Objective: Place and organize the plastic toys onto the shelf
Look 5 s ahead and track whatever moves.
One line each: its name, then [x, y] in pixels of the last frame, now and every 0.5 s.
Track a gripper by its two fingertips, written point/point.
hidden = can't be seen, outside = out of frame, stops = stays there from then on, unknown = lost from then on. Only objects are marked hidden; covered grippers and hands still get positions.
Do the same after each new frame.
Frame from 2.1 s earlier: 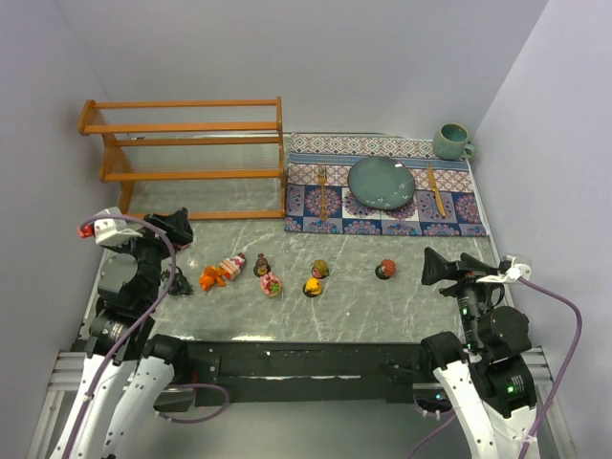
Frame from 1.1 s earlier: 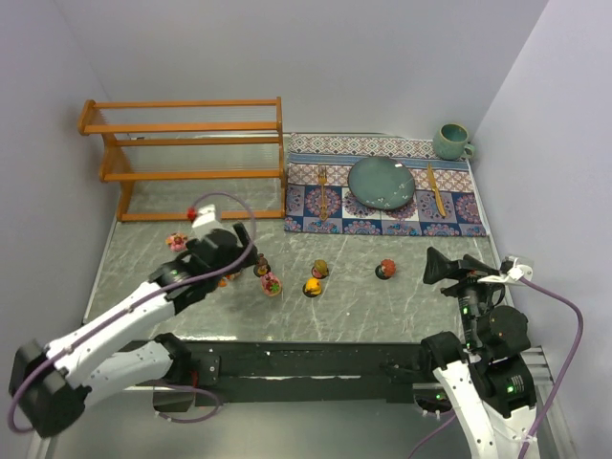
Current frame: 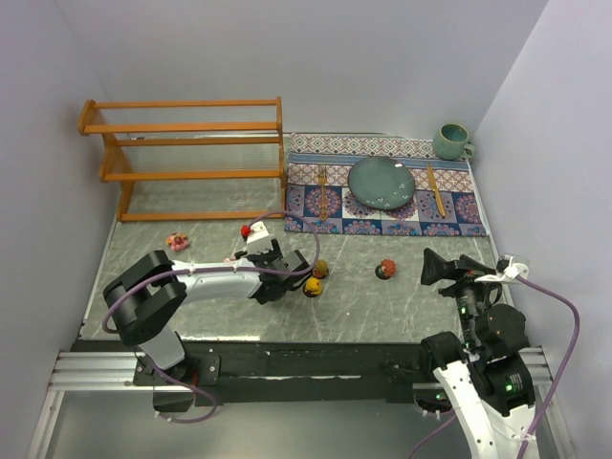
robot's left gripper: [251, 268]/[270, 261] [256, 264]/[273, 257] [256, 263]/[270, 257] [258, 262]/[268, 258] [255, 257]/[265, 253] [235, 202]/[246, 198] [182, 130]/[195, 126] [141, 113]/[154, 110] [123, 98]/[136, 95] [127, 104]/[140, 102] [128, 104]/[140, 101]

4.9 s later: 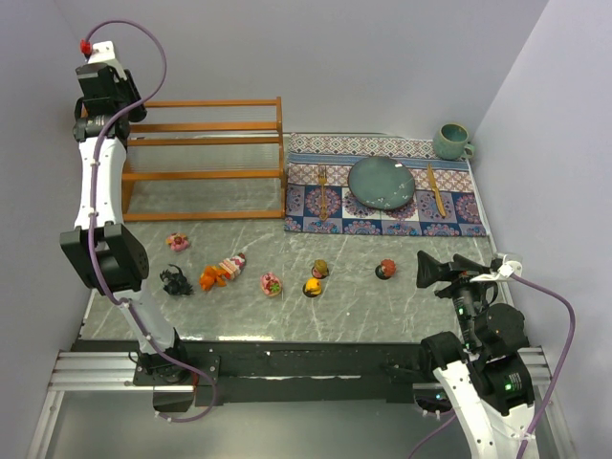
robot's left gripper: [128, 104]/[140, 101] [125, 107]/[146, 103] [121, 114]/[154, 106] [168, 145]/[203, 139] [246, 235]/[277, 235] [289, 284]/[321, 283] [302, 290]/[325, 287] [302, 288]/[321, 285] [303, 286]/[317, 284] [298, 280]/[312, 277] [274, 233]/[289, 232]

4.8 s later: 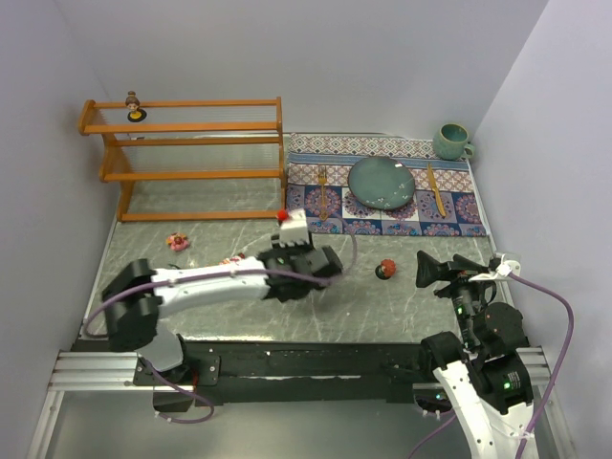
robot's left gripper: [287, 253]/[301, 251] [254, 192]/[270, 191] [197, 126]/[214, 124] [168, 111]/[185, 110] [165, 107]/[180, 106] [163, 107]/[178, 105] [165, 106]/[180, 104] [164, 106]/[179, 105] [158, 109]/[184, 106] [153, 105]/[189, 101] [215, 141]/[252, 144]

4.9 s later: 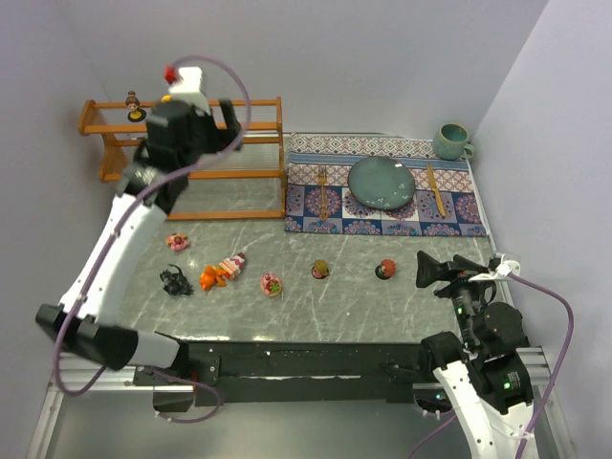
olive-haired figurine in pink dress: [320, 270] [320, 270] [320, 270] [320, 270] [320, 270] [320, 270] [320, 270] [319, 259] [317, 246] [317, 238] hidden
robot's left gripper: [202, 127]/[239, 127] [274, 229]/[302, 243] [302, 260]/[324, 280] [308, 260]/[327, 275] [309, 262]/[325, 276] [311, 261]/[326, 274] [314, 261]/[326, 271] [316, 262]/[325, 270] [316, 253]/[325, 260] [306, 218]/[318, 223] [262, 153]/[276, 154]

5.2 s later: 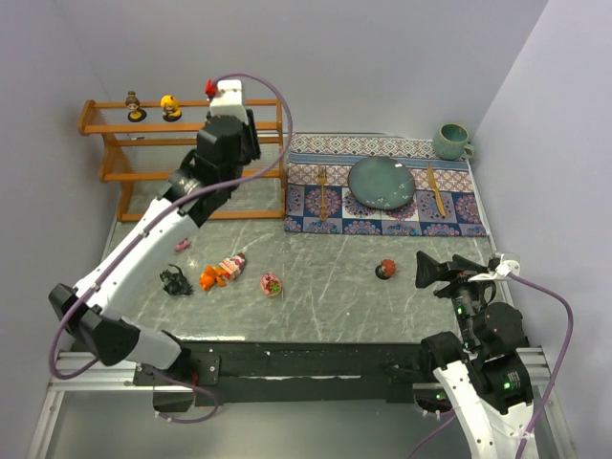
robot's left gripper: [238, 132]/[252, 131] [208, 114]/[222, 112] [199, 107]/[212, 106] [198, 107]/[212, 105] [200, 108]/[219, 106] [191, 109]/[224, 105] [266, 151]/[300, 159] [337, 230]/[357, 253] [365, 262]/[377, 290] [381, 256]/[392, 281] [386, 258]/[394, 277]

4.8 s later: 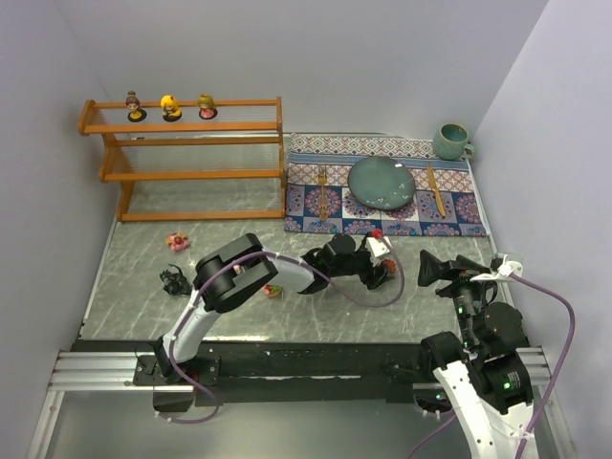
red-haired figurine: [385, 270] [385, 270] [385, 270] [381, 270] [372, 252] hidden hidden hidden hidden hidden hidden
robot's left gripper: [386, 257]/[394, 277] [385, 261]/[392, 278] [386, 262]/[392, 277] [387, 263]/[392, 277] [375, 250]/[382, 264] [332, 190]/[348, 198] [258, 117]/[277, 117] [242, 111]/[260, 110] [241, 106]/[259, 105] [243, 104]/[260, 103] [239, 106]/[267, 105]

